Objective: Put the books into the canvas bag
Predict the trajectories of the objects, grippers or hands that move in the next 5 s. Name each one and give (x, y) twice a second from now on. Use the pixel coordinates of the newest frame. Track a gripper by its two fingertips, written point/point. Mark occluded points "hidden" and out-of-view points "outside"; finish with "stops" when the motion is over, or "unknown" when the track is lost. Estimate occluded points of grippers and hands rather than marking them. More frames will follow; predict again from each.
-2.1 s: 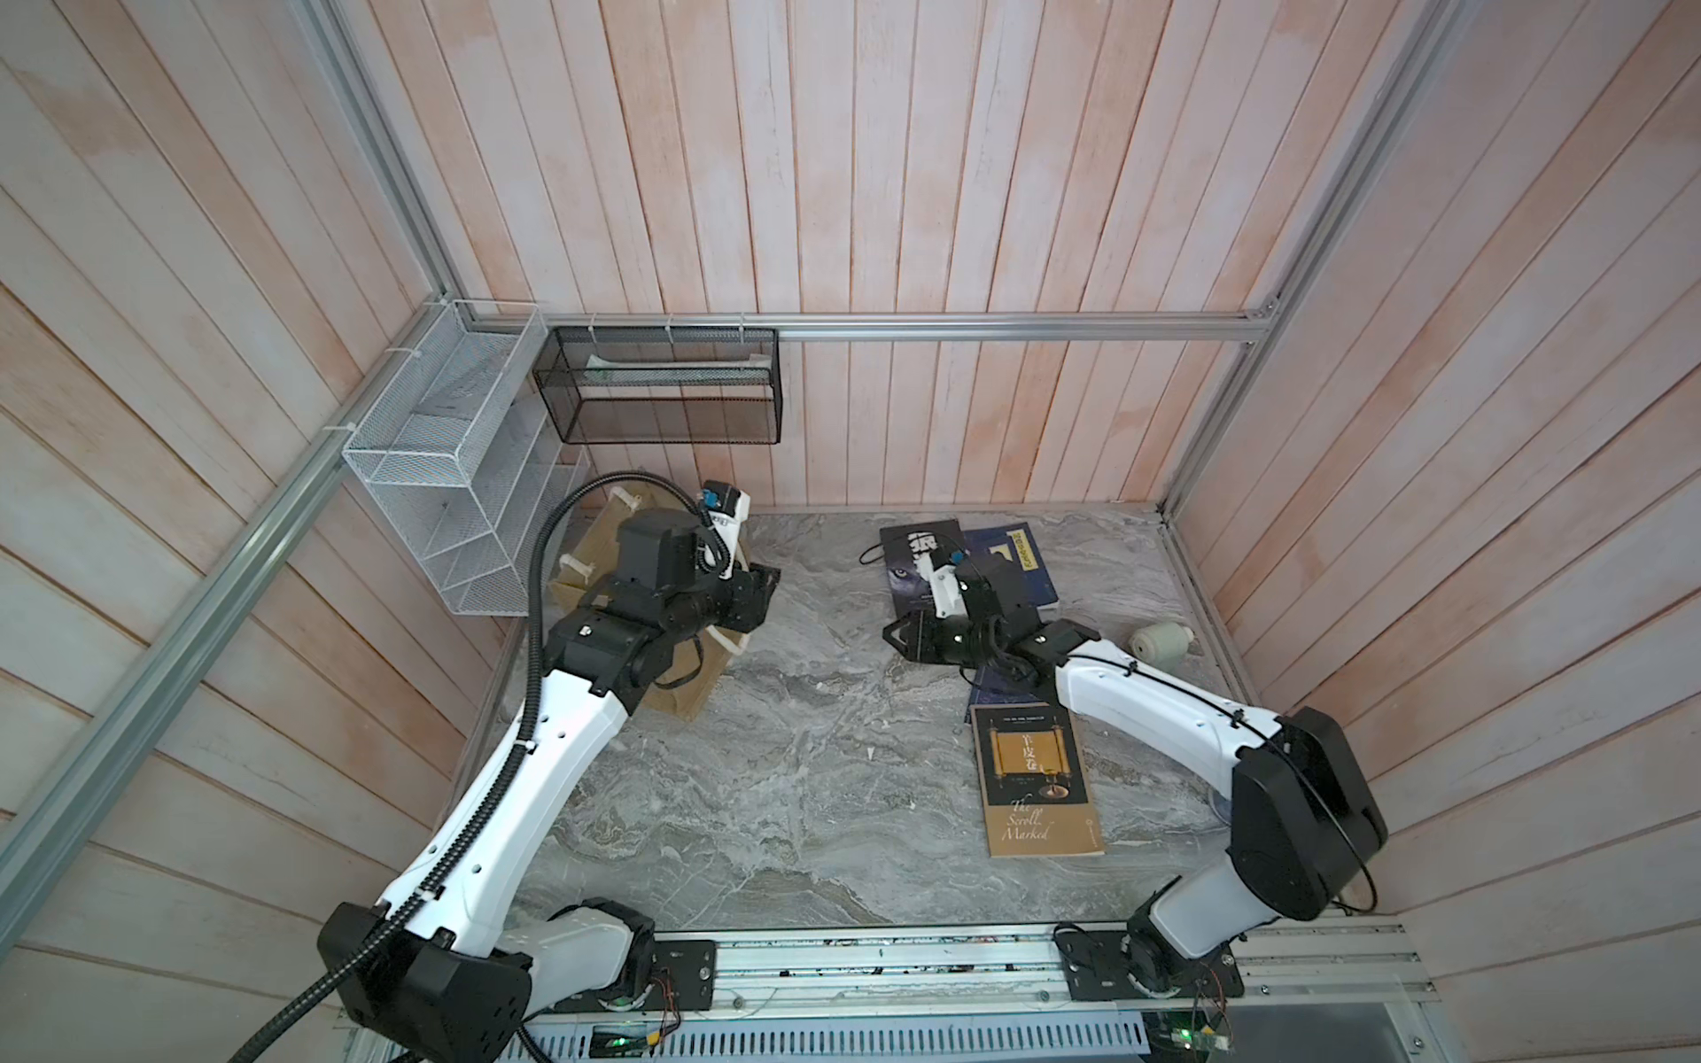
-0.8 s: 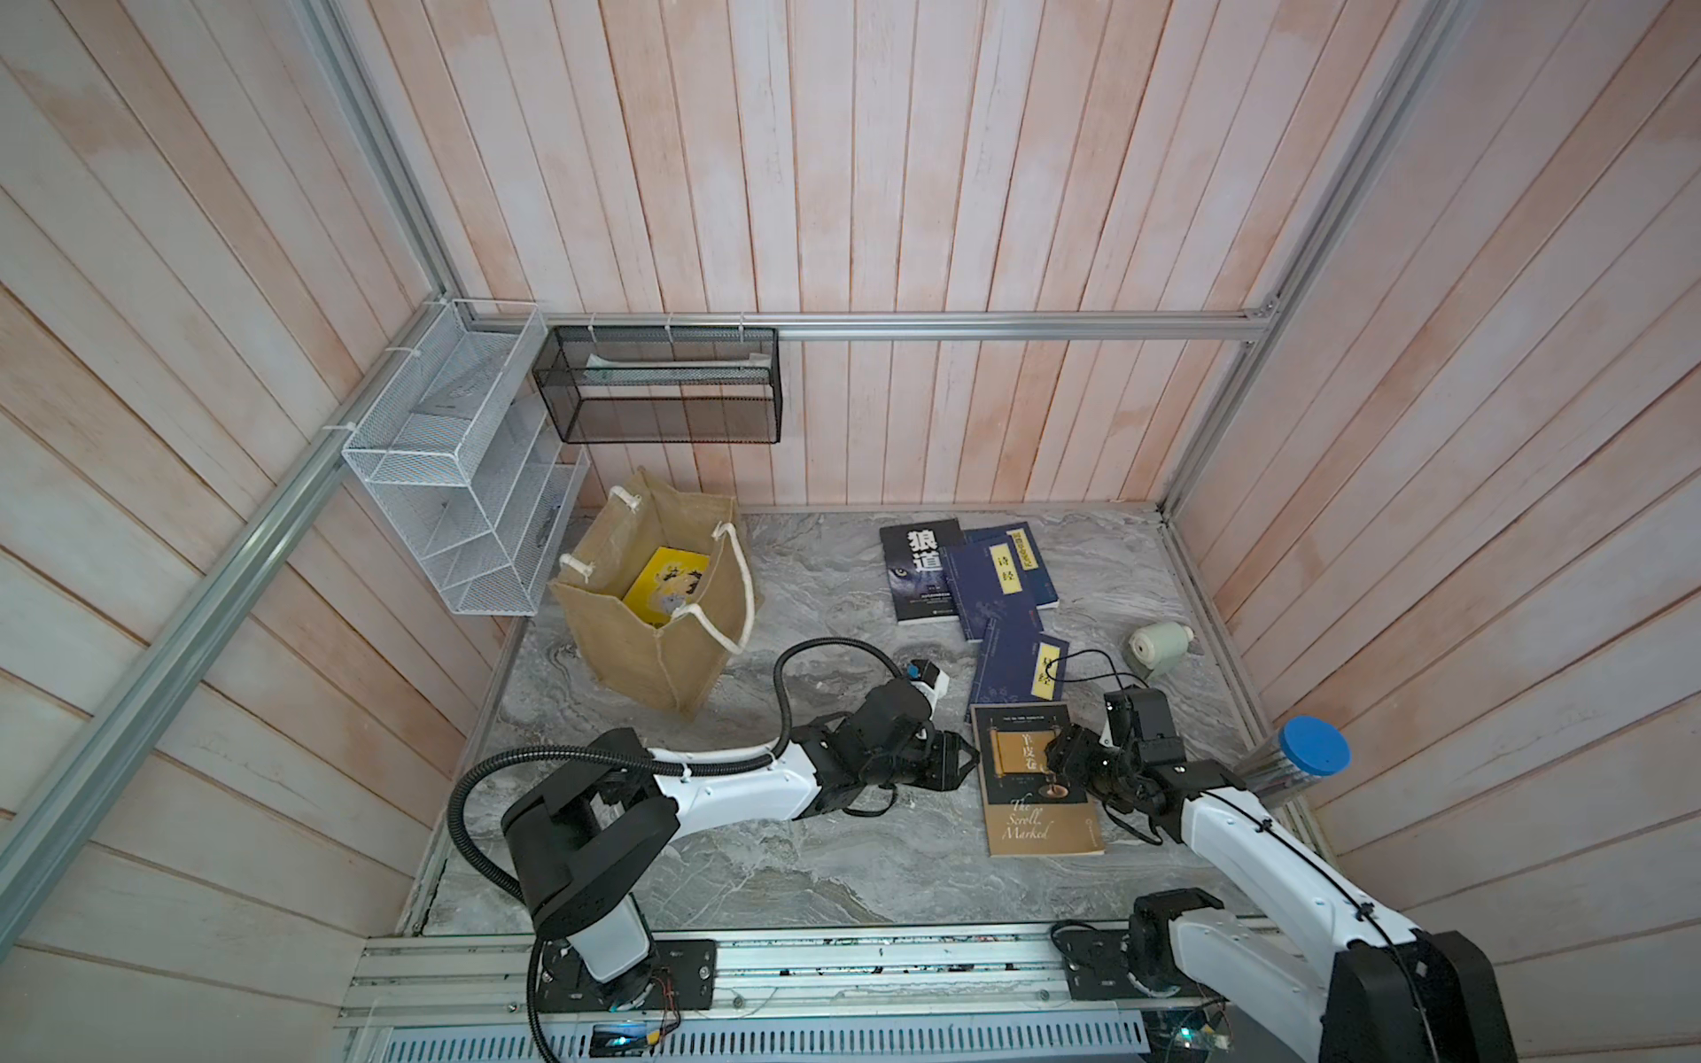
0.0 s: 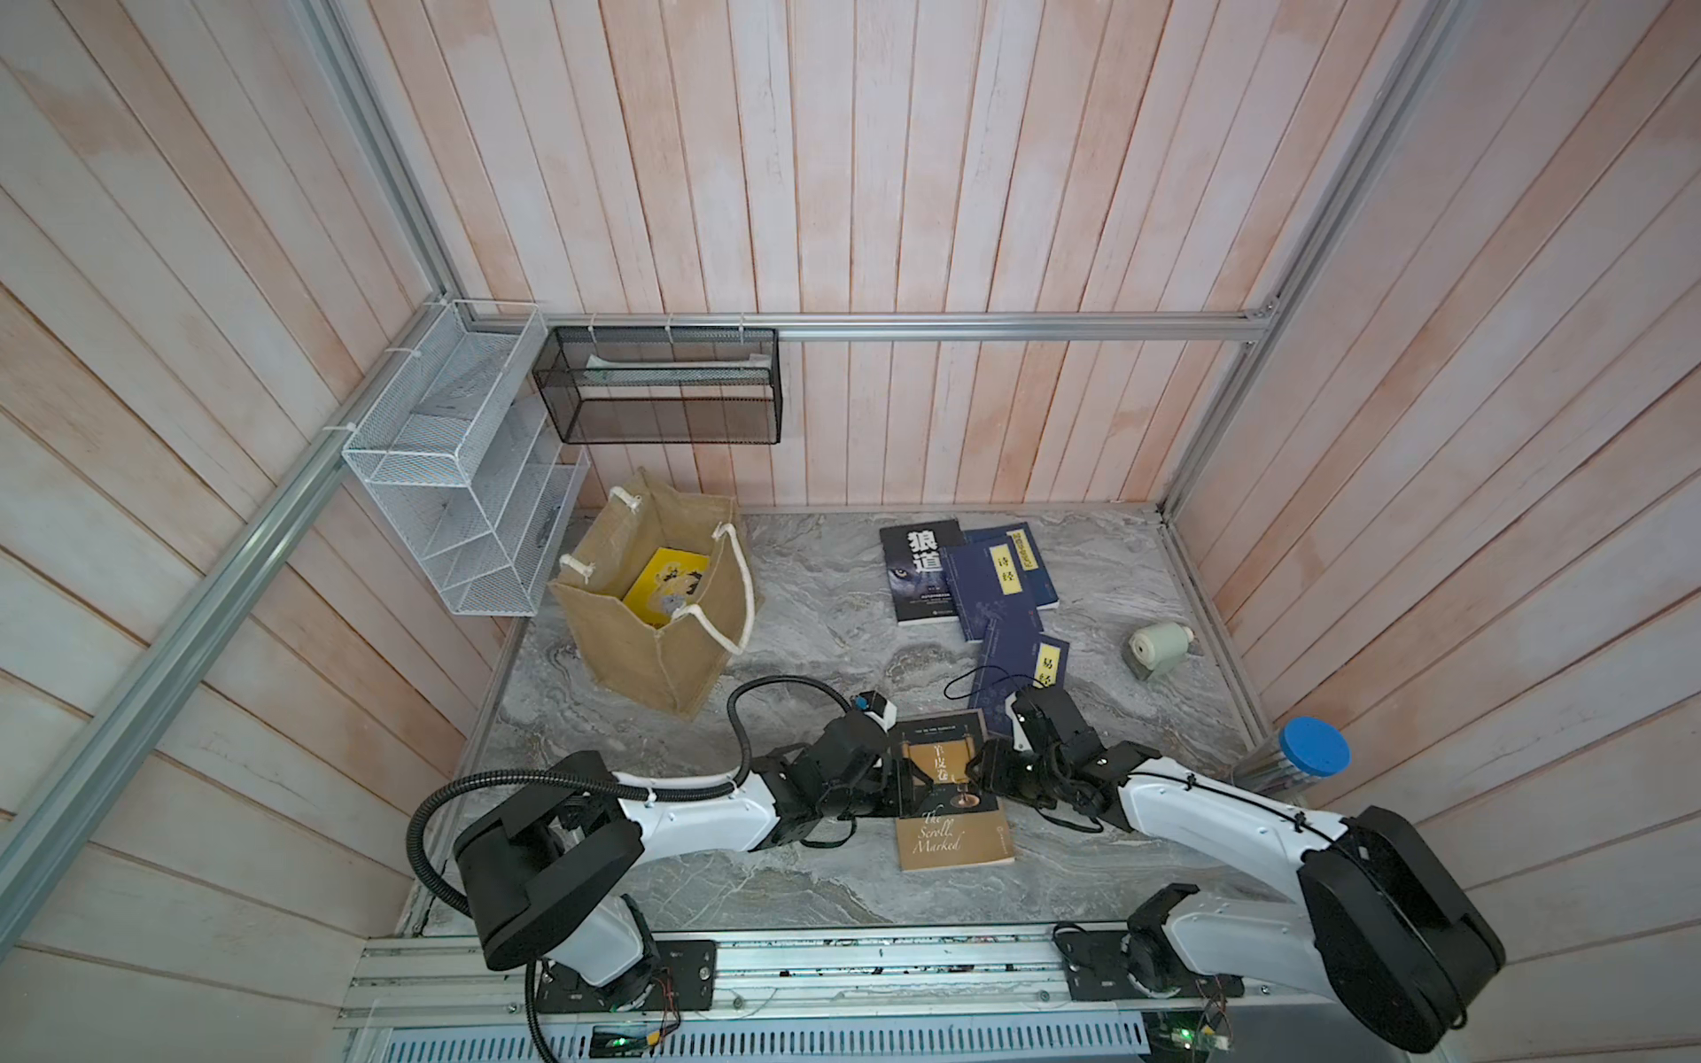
black and tan book: (949, 789) (933, 795) (939, 786) (938, 777) (929, 772) (876, 683) (790, 587) (710, 505) (658, 473) (646, 497) (667, 531)
robot's left gripper: (906, 787)/(932, 786) (880, 814)/(904, 806) (896, 813)/(902, 809) (912, 788)/(921, 784) (896, 779)/(902, 776) (868, 703)/(875, 703) (757, 610)/(768, 612) (676, 556)/(689, 558) (603, 494)/(615, 494) (631, 534)/(642, 536) (639, 559)/(649, 560)
robot's right gripper: (970, 768)/(995, 777) (970, 780)/(981, 784) (976, 767)/(980, 769) (961, 763)/(964, 764) (959, 773)/(966, 775) (948, 697)/(968, 702) (873, 611)/(896, 615) (777, 545)/(800, 549) (703, 533)/(728, 536) (712, 560)/(720, 561) (735, 553)/(735, 554)

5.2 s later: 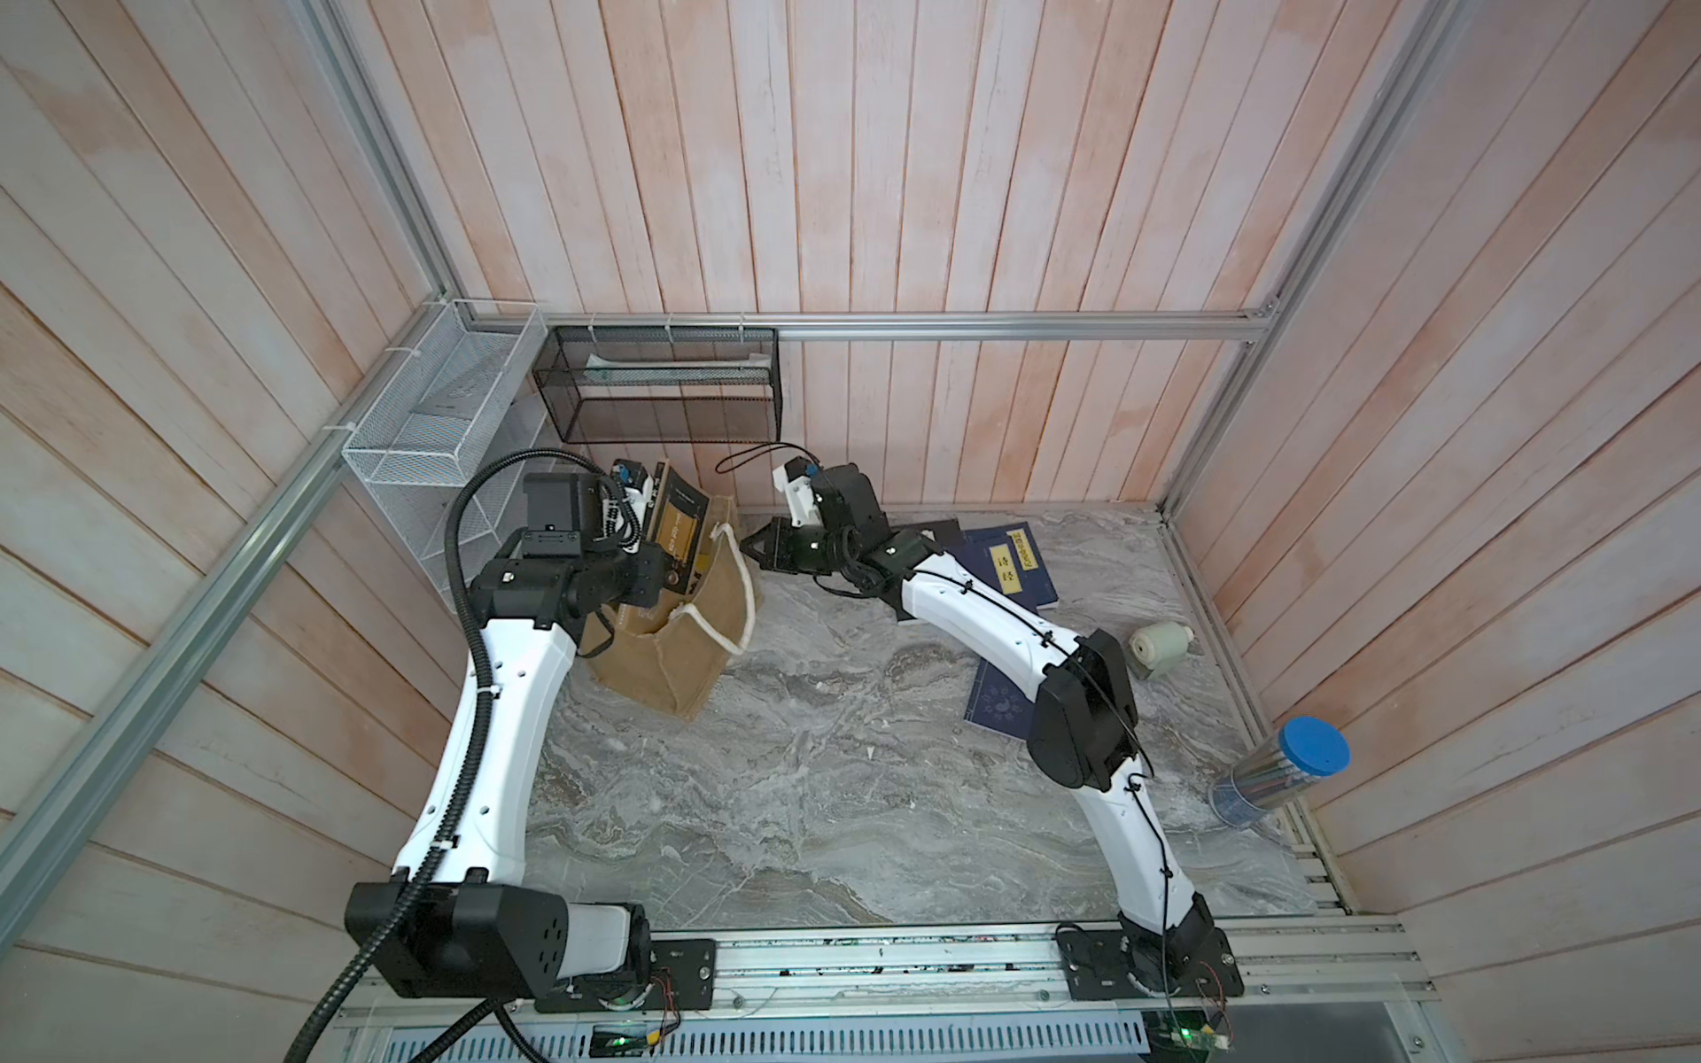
black and tan book: (675, 545) (686, 558) (691, 566) (697, 568) (709, 566) (704, 567) (691, 574) (691, 576) hidden (686, 579) (686, 579)
robot's left gripper: (641, 560)/(650, 561) (666, 572)/(674, 574) (685, 581)/(693, 584) (691, 578)/(699, 579) (712, 573)/(719, 572) (685, 569)/(708, 568) (634, 528)/(668, 529) (655, 546)/(685, 545) (753, 567)/(779, 568) (894, 608)/(919, 613) (944, 631)/(966, 632)
robot's right gripper: (740, 547)/(740, 547) (706, 546)/(725, 549) (706, 568)/(724, 571) (730, 572)/(730, 572) (763, 556)/(763, 556) (771, 553)/(771, 553) (768, 535)/(778, 536) (782, 521)/(801, 523) (905, 583)/(926, 587) (1024, 635)/(1048, 645) (1057, 668)/(1083, 683)

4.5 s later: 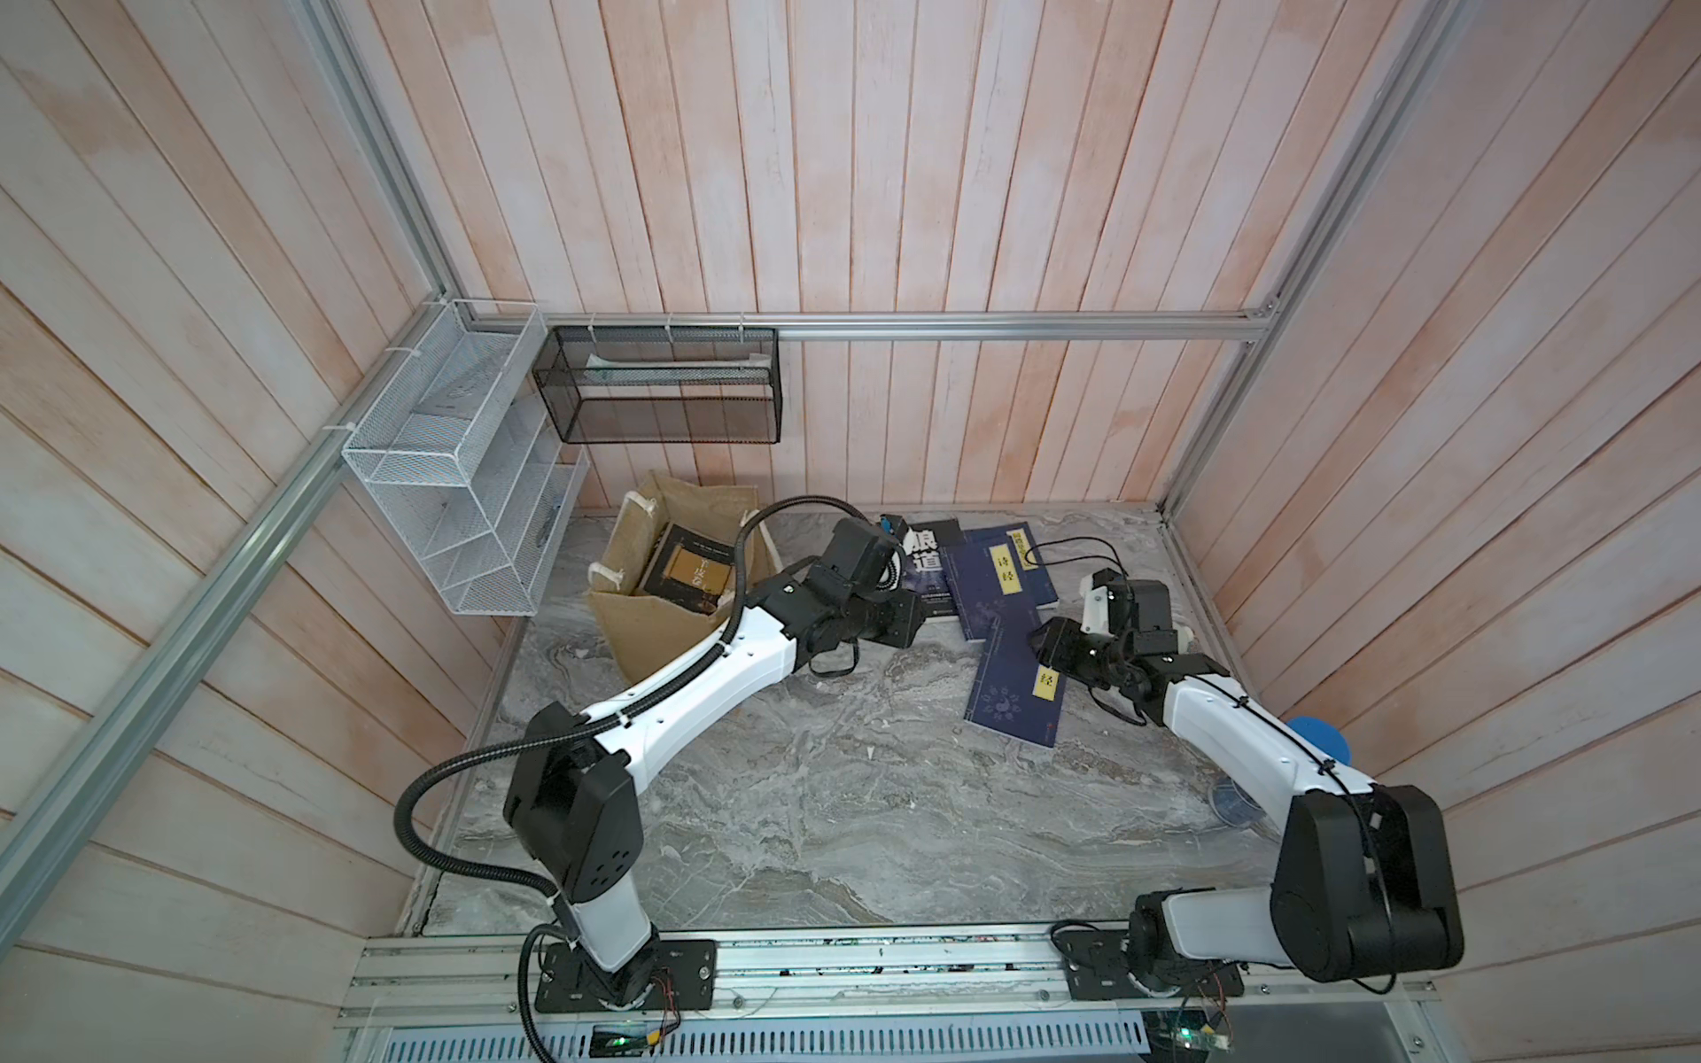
blue book with yellow label: (1018, 680) (1018, 680) (1017, 680) (1016, 680) (1006, 676) (966, 656) (864, 583) (717, 560) (701, 547) (674, 519) (691, 503)
robot's left gripper: (899, 611)/(924, 616) (946, 633)/(968, 633) (968, 661)/(987, 658) (979, 682)/(997, 678) (997, 687)/(1000, 686) (950, 659)/(954, 659) (845, 600)/(850, 601) (697, 595)/(704, 596) (671, 588)/(678, 590) (649, 560)/(655, 560) (677, 532)/(683, 533)
robot's right gripper: (1029, 638)/(1052, 649) (1057, 669)/(1084, 684) (1051, 684)/(1076, 699) (1045, 693)/(1063, 704) (1031, 699)/(1046, 707) (999, 678)/(1017, 685) (924, 618)/(944, 622) (820, 557)/(843, 559) (750, 547)/(775, 548) (750, 562)/(752, 562) (764, 564)/(764, 564)

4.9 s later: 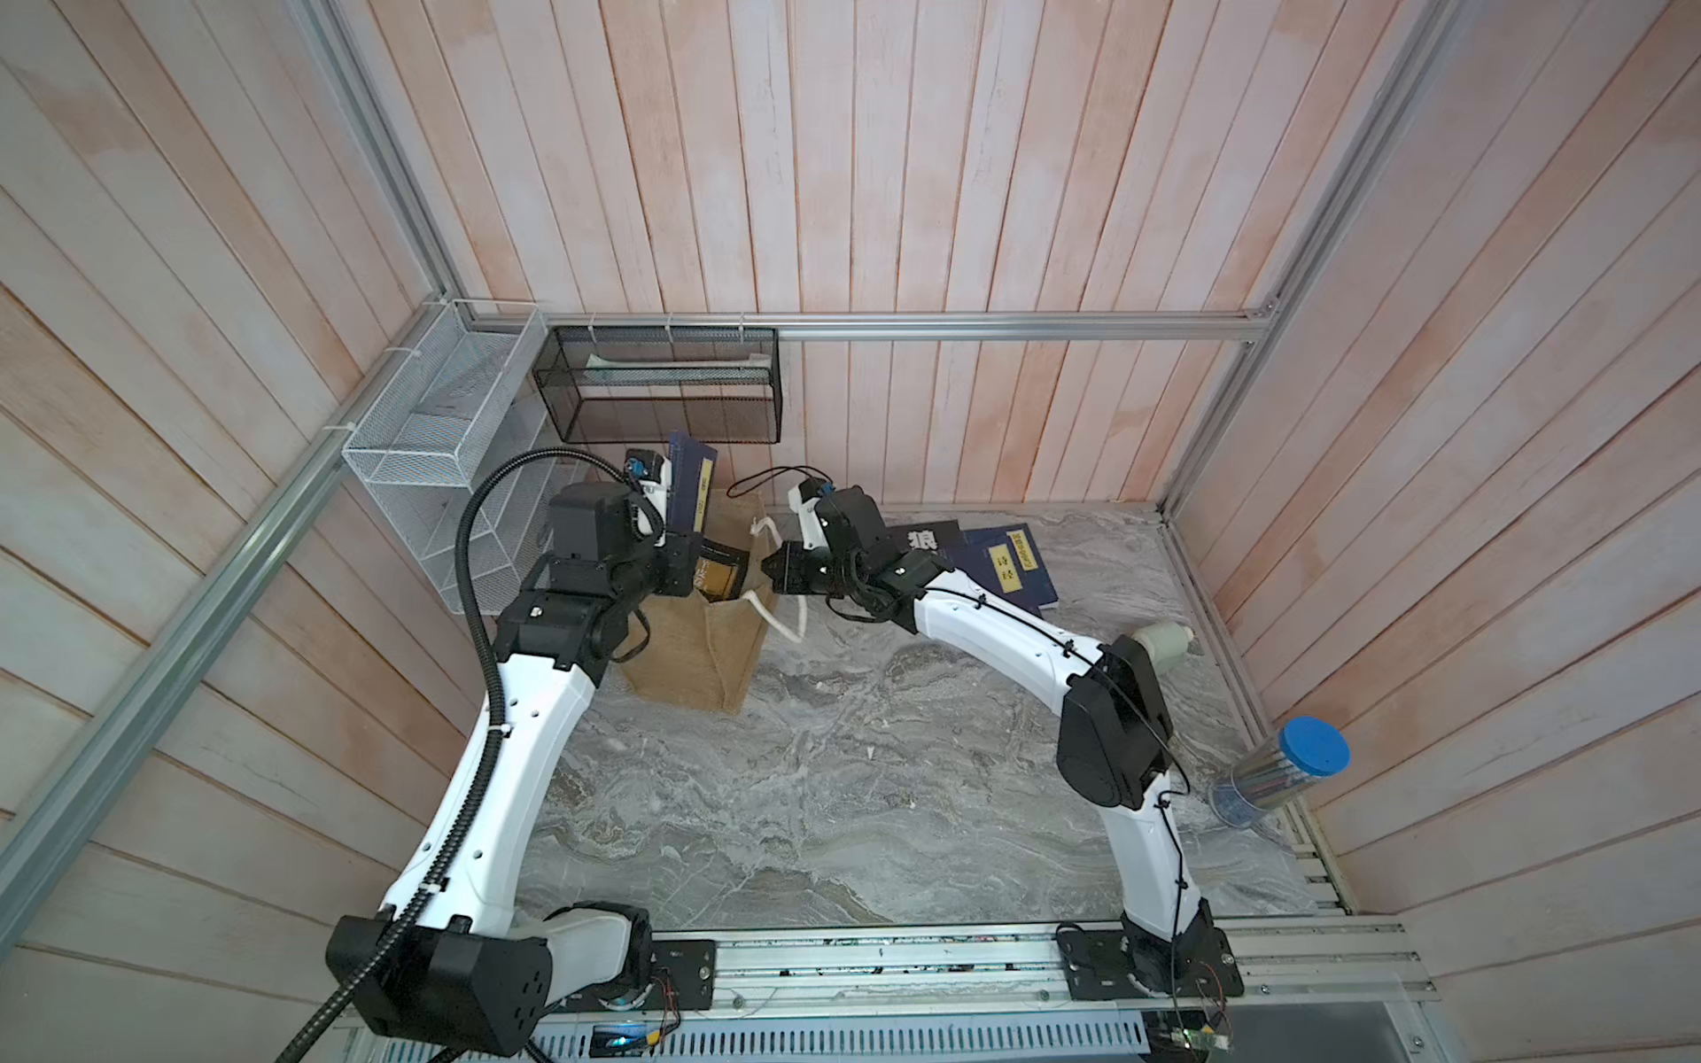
blue book with yellow label: (688, 508) (700, 486) (696, 531) (712, 555) hidden hidden hidden (731, 574) (703, 542) (720, 558) (709, 565)
robot's left gripper: (676, 534)/(682, 535) (681, 490)/(687, 491) (683, 552)/(688, 552) (707, 579)/(711, 579) (692, 585)/(712, 586) (646, 532)/(677, 535) (716, 582)/(749, 588) (735, 596)/(738, 596) (687, 527)/(691, 528) (709, 560)/(713, 561) (700, 572)/(703, 573)
robot's right gripper: (763, 564)/(764, 565) (765, 562)/(765, 562) (767, 559)/(767, 559) (768, 557)/(768, 557) (770, 556)/(770, 556) (772, 534)/(781, 534) (761, 531)/(779, 531) (750, 557)/(767, 558) (773, 577)/(773, 577) (785, 580)/(785, 580) (784, 539)/(784, 539)

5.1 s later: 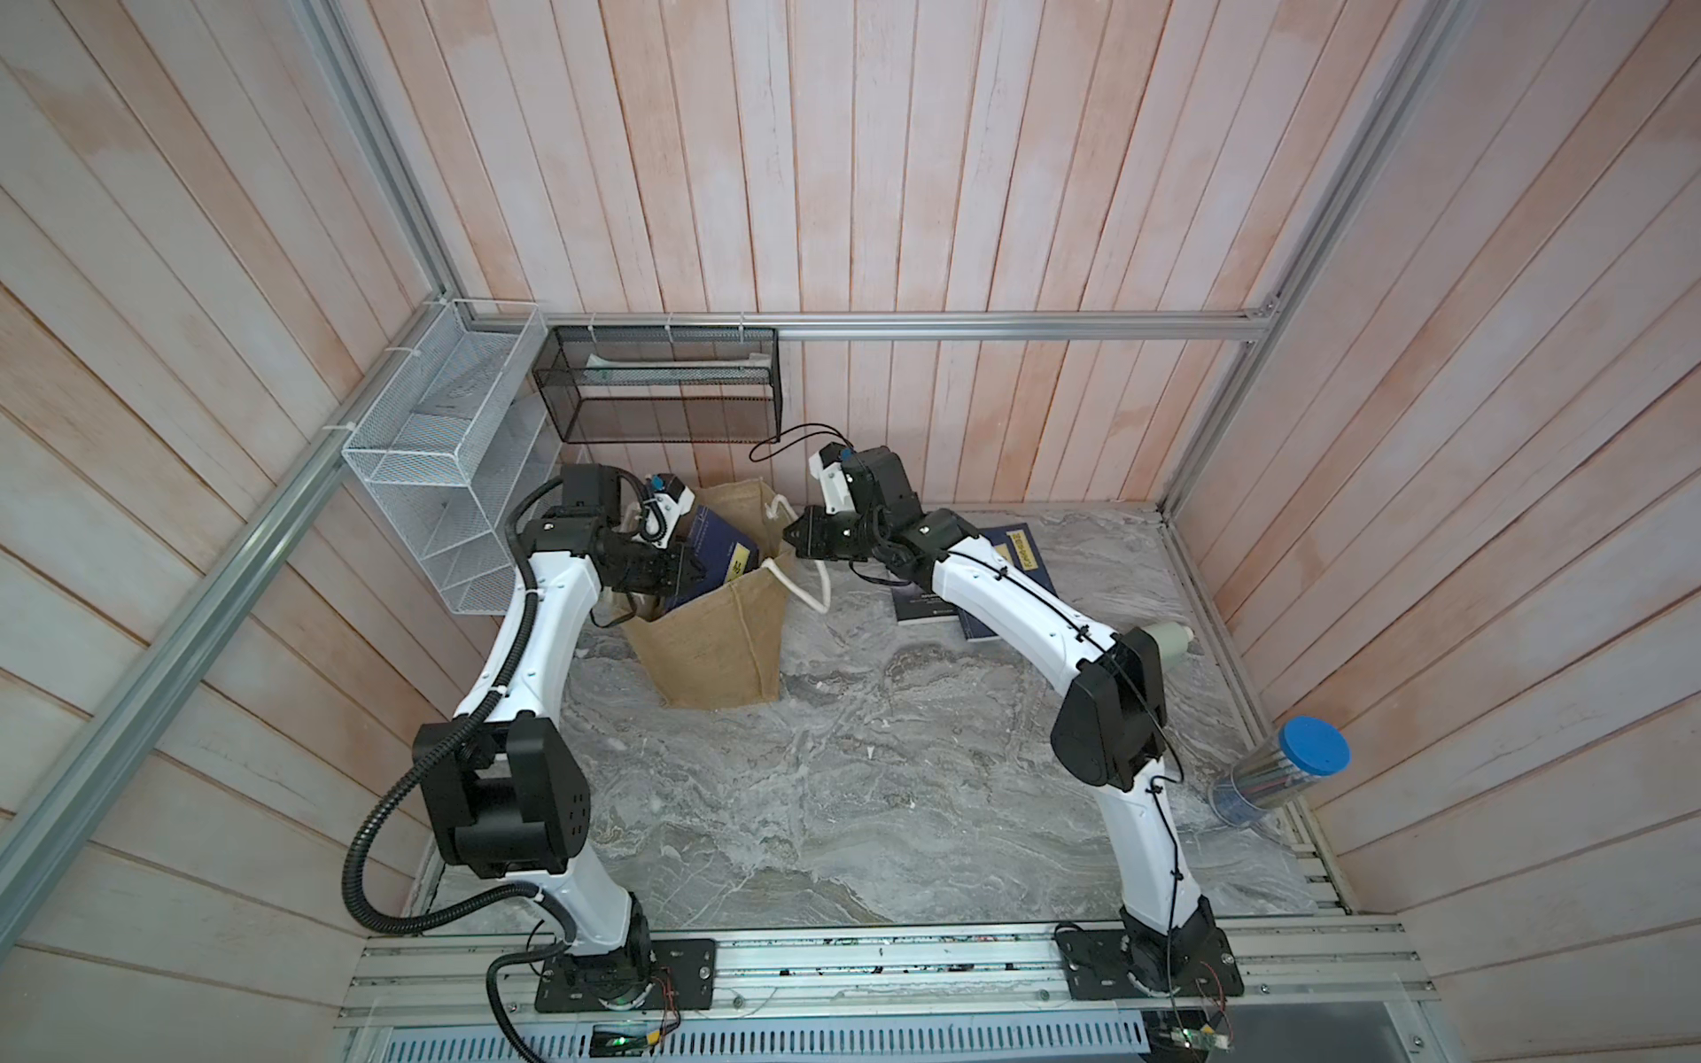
blue book with yellow label: (989, 587) (989, 587) (989, 587) (989, 587) (989, 587) (989, 587) (989, 589) (970, 594) (950, 595) (957, 544) (957, 554)
robot's left gripper: (701, 574)/(704, 575) (710, 573)/(713, 571) (676, 563)/(703, 549) (663, 515)/(696, 502) (856, 556)/(885, 550) (924, 596)/(948, 587) (948, 640)/(968, 627) (968, 639)/(975, 634) (947, 637)/(950, 636) (948, 604)/(950, 604) (952, 615)/(954, 614)
robot's right gripper: (786, 532)/(786, 532) (788, 524)/(790, 524) (787, 506)/(800, 507) (857, 498)/(876, 501) (1001, 528)/(1023, 538) (1020, 564)/(1042, 575) (1013, 584)/(1031, 592) (990, 609)/(1005, 615) (1000, 607)/(1023, 618) (1005, 562)/(1017, 578) (991, 556)/(997, 569)

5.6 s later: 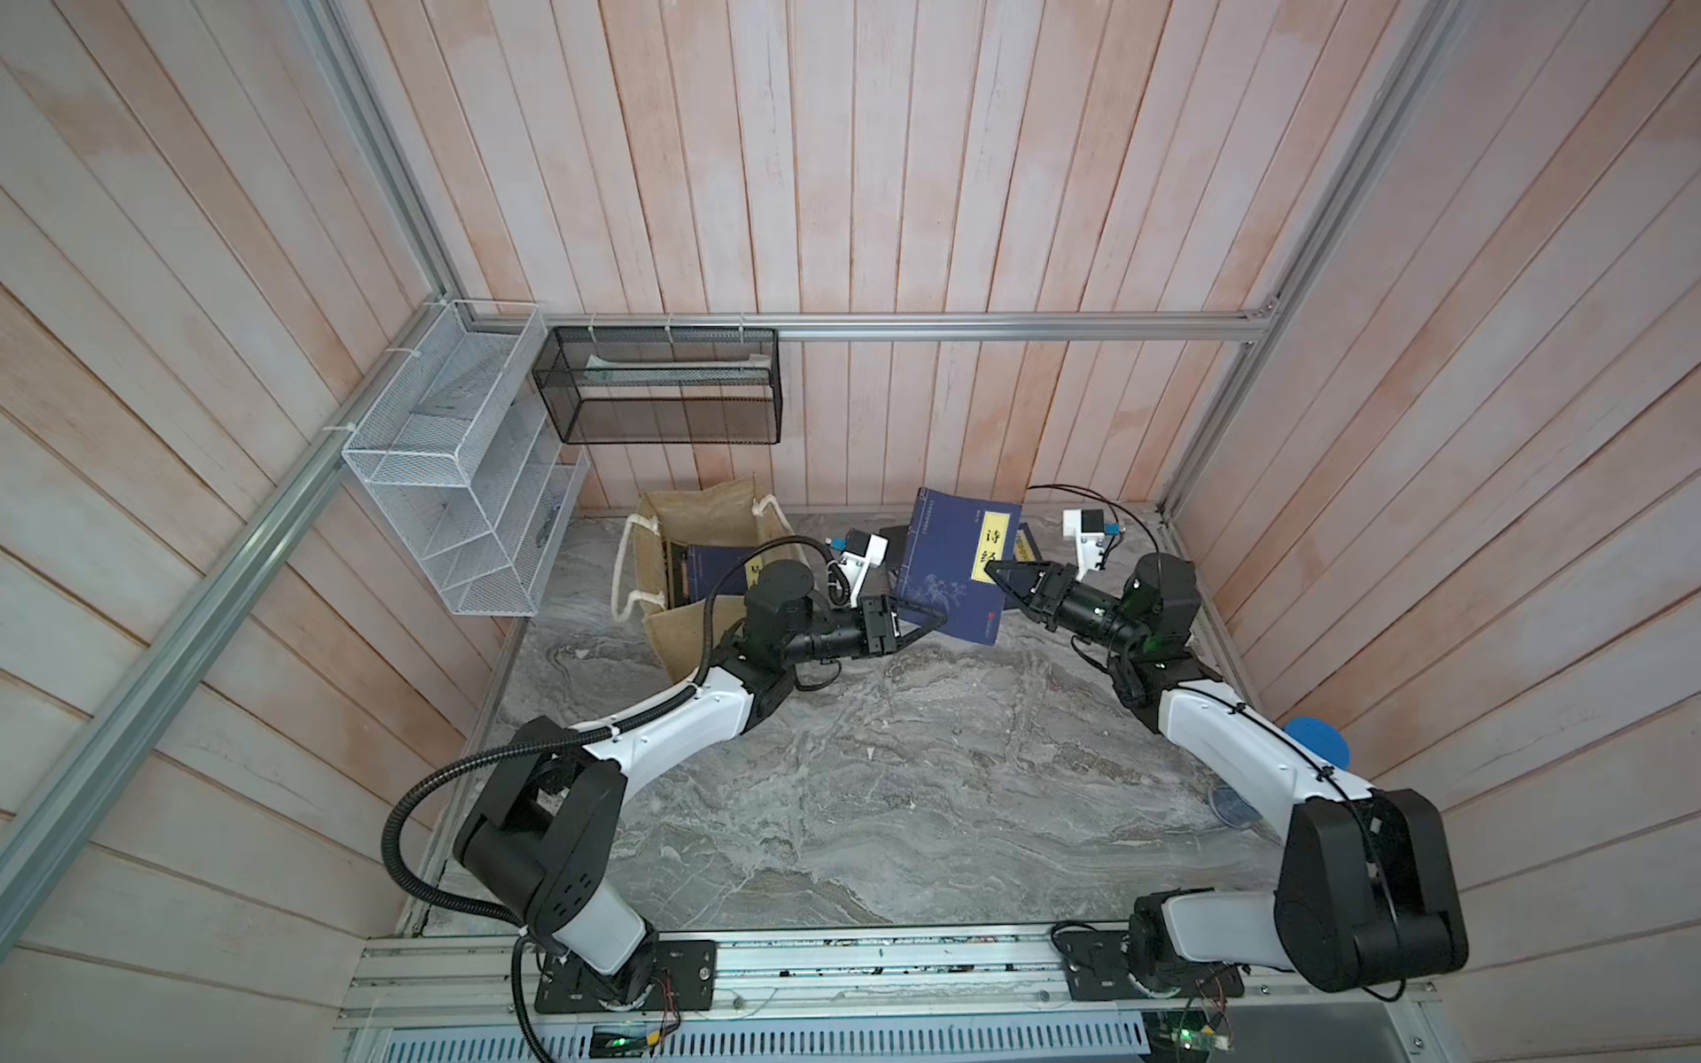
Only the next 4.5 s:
blue book with yellow label: (957, 566) (919, 589) (853, 547) (717, 489) (703, 520) (712, 540) (716, 558) (718, 568) stops
robot's left gripper: (933, 618)/(943, 615) (897, 600)/(901, 597) (831, 538)/(833, 537) (693, 492)/(696, 491) (681, 523)/(684, 521) (687, 539)/(690, 537) (701, 564)/(704, 562) (697, 573)/(701, 571) (678, 568)/(698, 557) (665, 479)/(693, 472)
robot's right gripper: (989, 566)/(989, 567) (957, 592)/(957, 593) (914, 566)/(925, 570) (817, 523)/(836, 526) (771, 532)/(791, 536) (775, 533)/(775, 533) (773, 532)/(773, 532) (773, 531)/(773, 531) (777, 530)/(777, 530) (810, 504)/(827, 503)

